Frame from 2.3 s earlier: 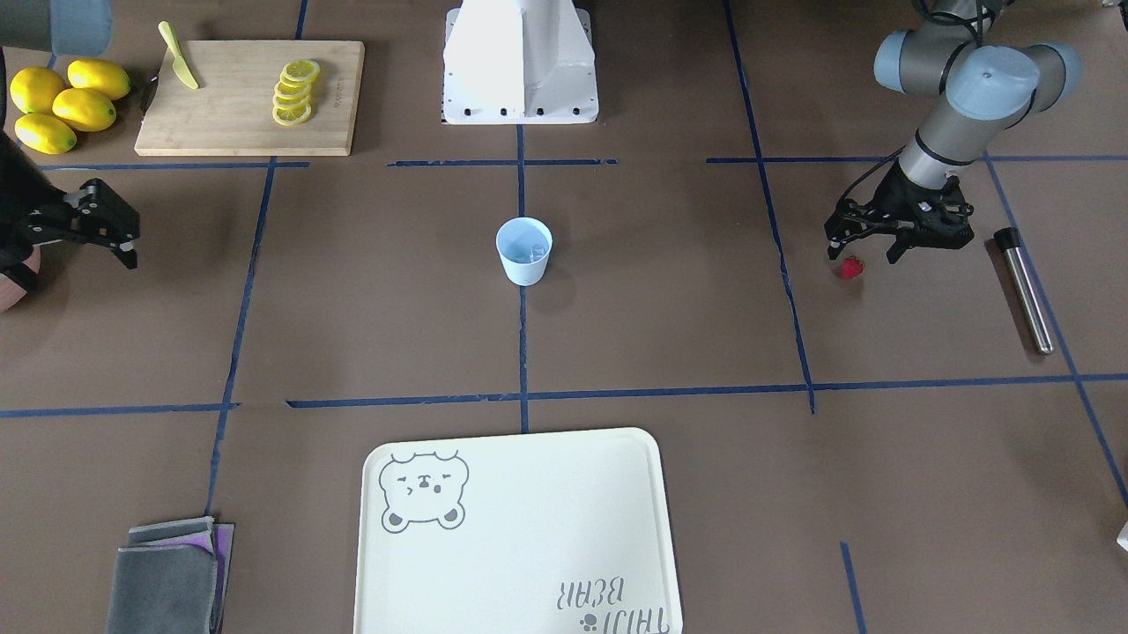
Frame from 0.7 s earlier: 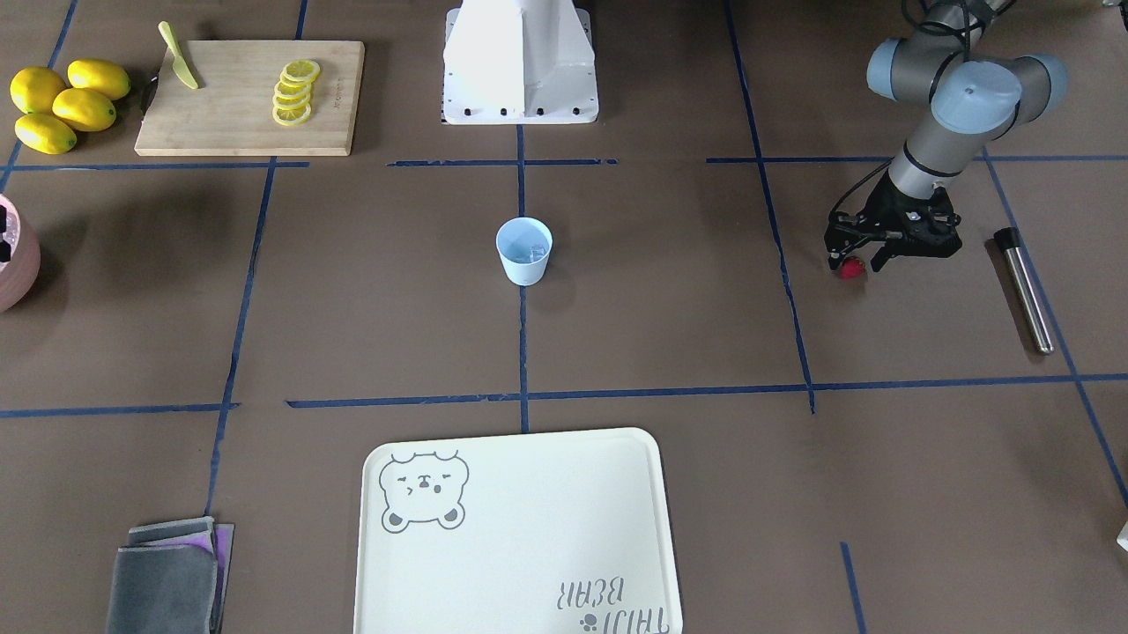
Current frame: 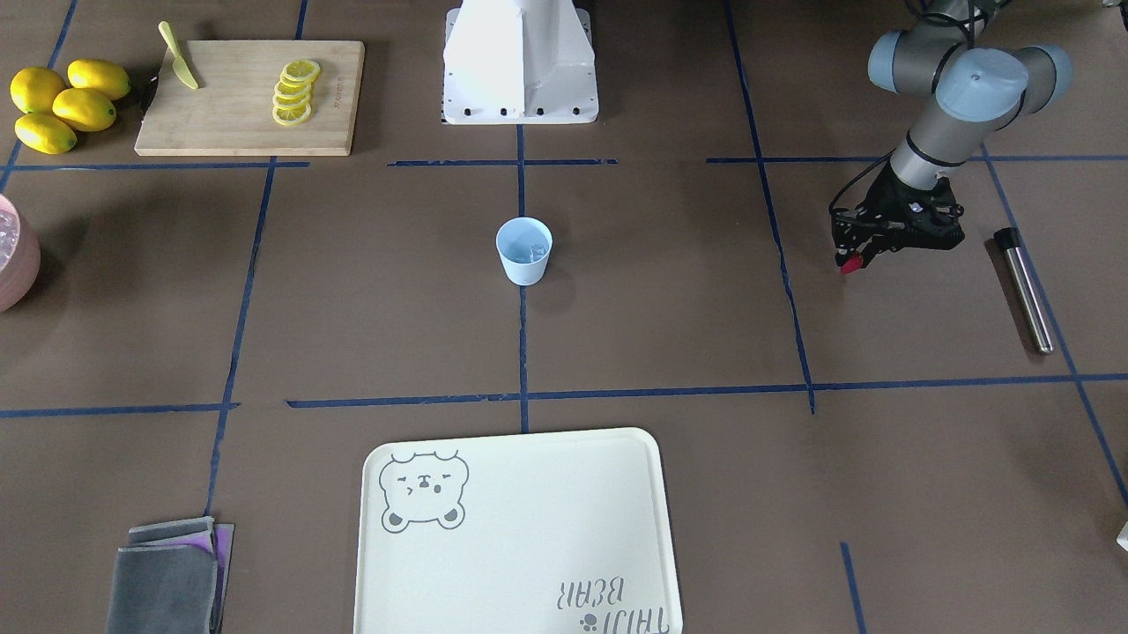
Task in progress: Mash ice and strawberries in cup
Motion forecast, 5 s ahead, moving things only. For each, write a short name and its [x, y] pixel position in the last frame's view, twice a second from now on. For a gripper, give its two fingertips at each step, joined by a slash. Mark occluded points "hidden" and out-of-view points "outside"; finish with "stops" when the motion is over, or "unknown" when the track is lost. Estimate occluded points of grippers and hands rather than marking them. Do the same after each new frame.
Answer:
red strawberry: [851, 264] [786, 232] [720, 201] [626, 221] [554, 237] [533, 246] [513, 255] stops
robot's left gripper: [858, 264]/[838, 262] [835, 227]/[814, 226] [729, 196]/[707, 199] [618, 212]/[596, 215] [557, 228]/[535, 229] [540, 223]/[518, 224] [544, 224]/[503, 225] [561, 220]/[499, 220] [669, 206]/[605, 204] [863, 197]/[795, 193] [1023, 213]/[951, 210]

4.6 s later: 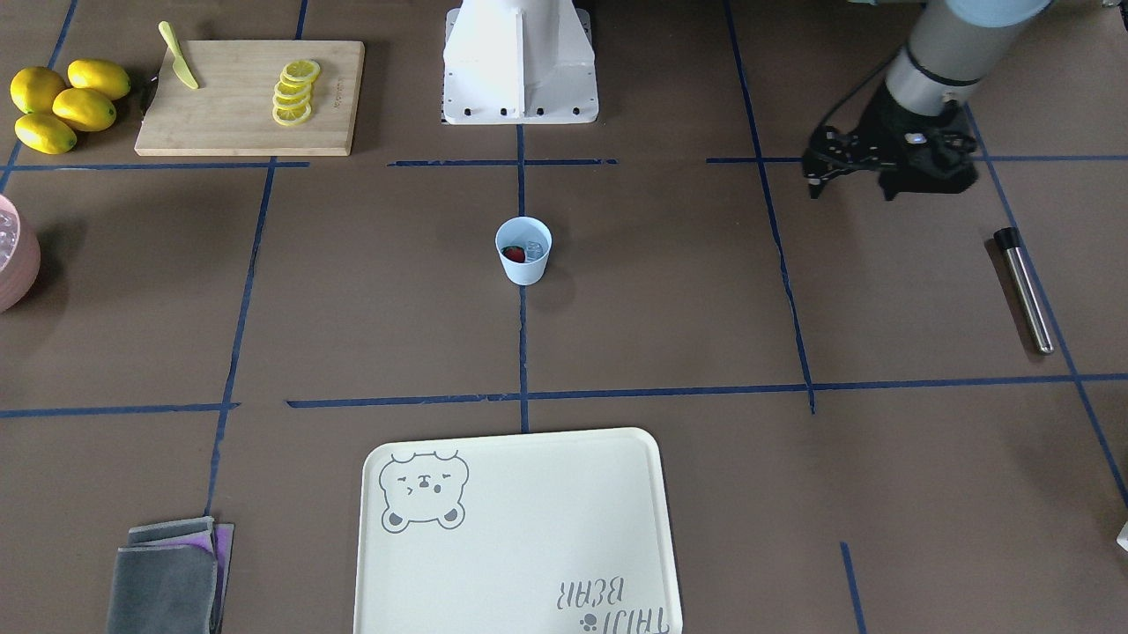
robot's left gripper: [885, 196]/[817, 193] [1032, 218]/[960, 216] [1077, 273]/[1013, 267] [1084, 294]/[1023, 291] [1084, 313]/[1025, 312] [1082, 321]/[1024, 320] [1078, 321]/[1021, 320] [1062, 319]/[1006, 317] [1055, 317]/[1005, 315] [1035, 318]/[1015, 317] [1023, 316]/[1006, 314]

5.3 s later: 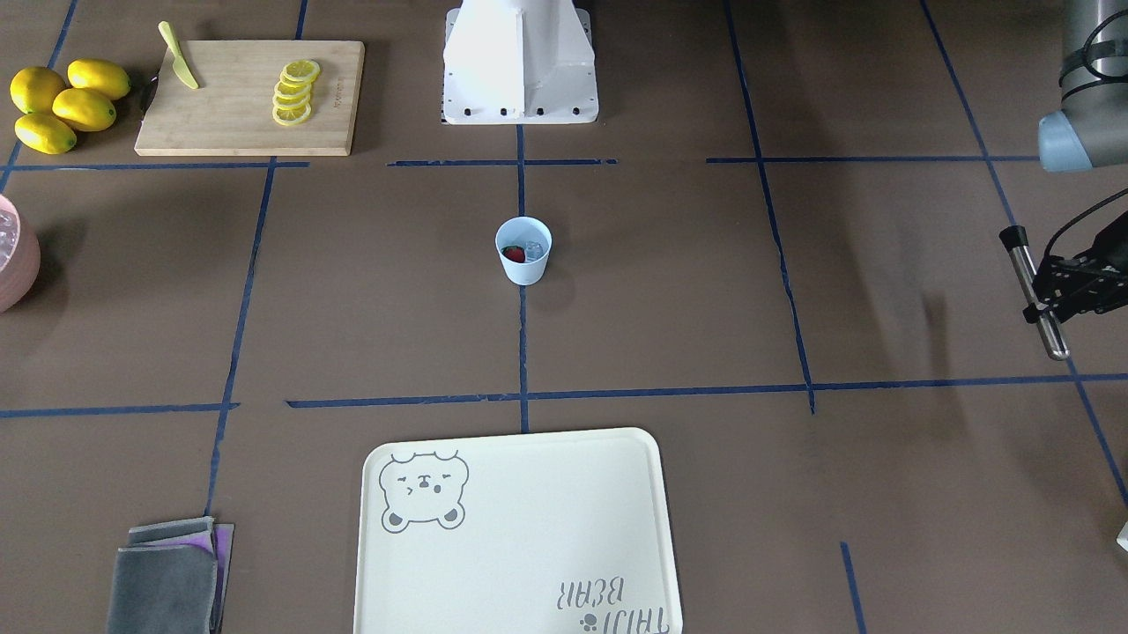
steel muddler with black tip: [1035, 292] [1037, 278] [990, 256] [824, 216] [659, 177] [562, 165] [548, 187] [536, 206] [529, 207] [526, 211] [527, 218]
robot's left gripper: [1044, 323]/[1026, 319] [1101, 325]/[1075, 319] [1048, 278]/[1019, 267] [905, 184]/[875, 168] [616, 136]/[593, 121] [565, 170]/[543, 157] [545, 193]/[524, 178] [543, 208]/[523, 194] [531, 207]/[512, 194] [529, 210]/[509, 198] [529, 217]/[510, 205]

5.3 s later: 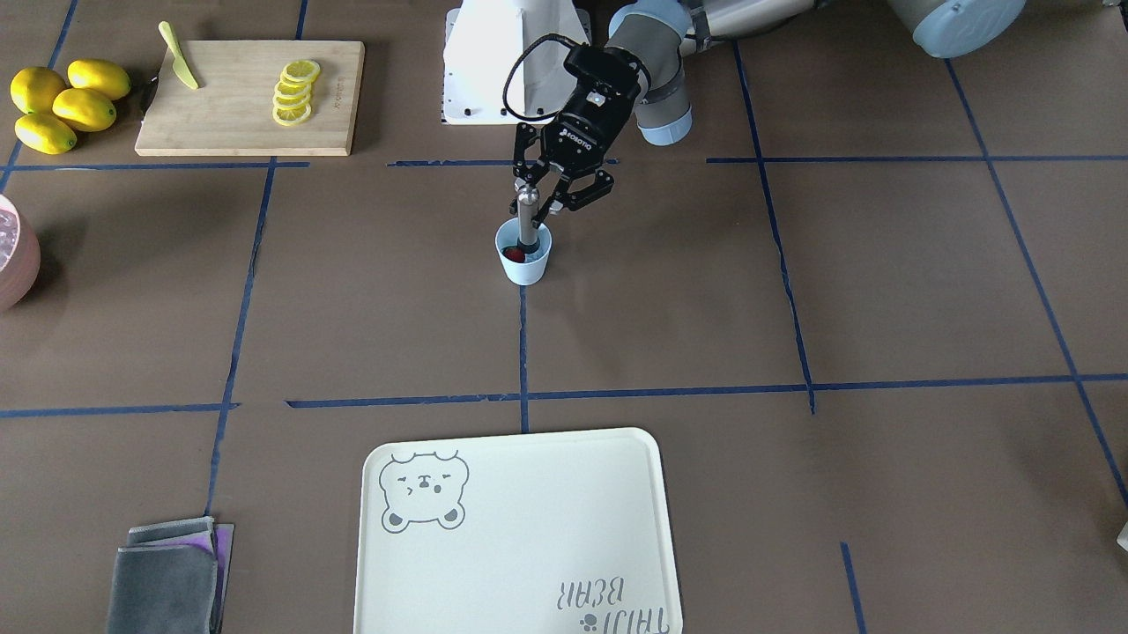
steel muddler with black tip: [527, 222] [525, 217] [522, 213] [520, 208] [578, 223] [645, 241] [713, 259] [832, 274] [928, 275] [975, 248] [997, 230]
robot's left gripper: [531, 223]/[512, 211] [533, 227]/[514, 215] [530, 226]/[512, 214] [525, 214]/[506, 201] [526, 172]/[507, 157] [574, 187]/[552, 170] [721, 271]/[701, 256] [833, 315]/[815, 305] [963, 305]/[948, 299] [993, 280]/[980, 277] [1008, 262]/[993, 260]

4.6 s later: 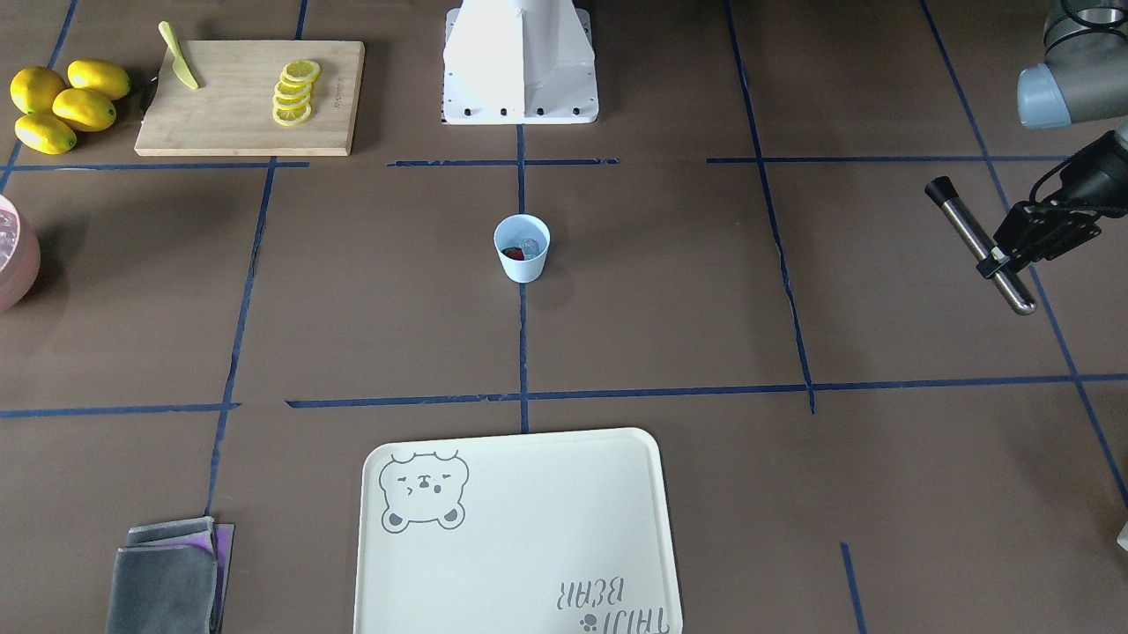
steel muddler with black tip: [980, 245] [999, 228] [1005, 231] [1011, 238] [1016, 245] [1020, 252] [1025, 257] [1025, 261] [1020, 265] [1015, 269] [1012, 271]
robot's left gripper: [994, 278]/[981, 276] [1010, 260]/[995, 258] [1013, 242]/[998, 241] [1019, 248]/[1003, 247] [1025, 269]/[1009, 269] [1027, 281]/[1011, 280] [1036, 286]/[1019, 285] [1035, 289]/[1018, 288] [1034, 290]/[1017, 289] [1058, 287]/[1006, 284] [1089, 279]/[1032, 275]

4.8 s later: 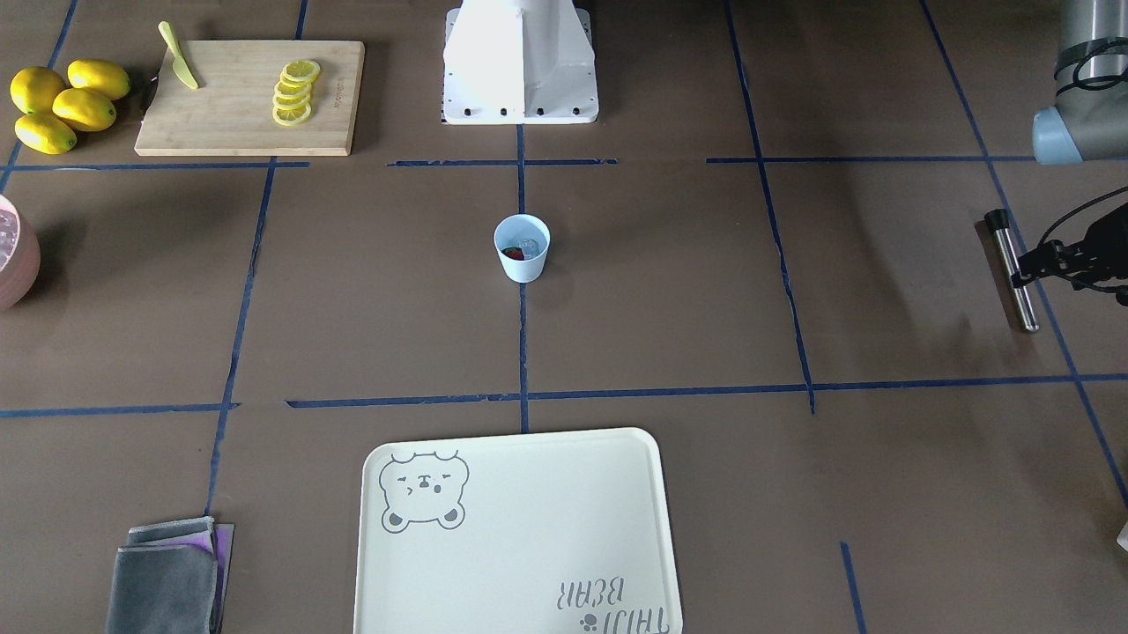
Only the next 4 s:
robot's left gripper: [1072, 285]/[1016, 282] outside/[1110, 249] outside outside stops

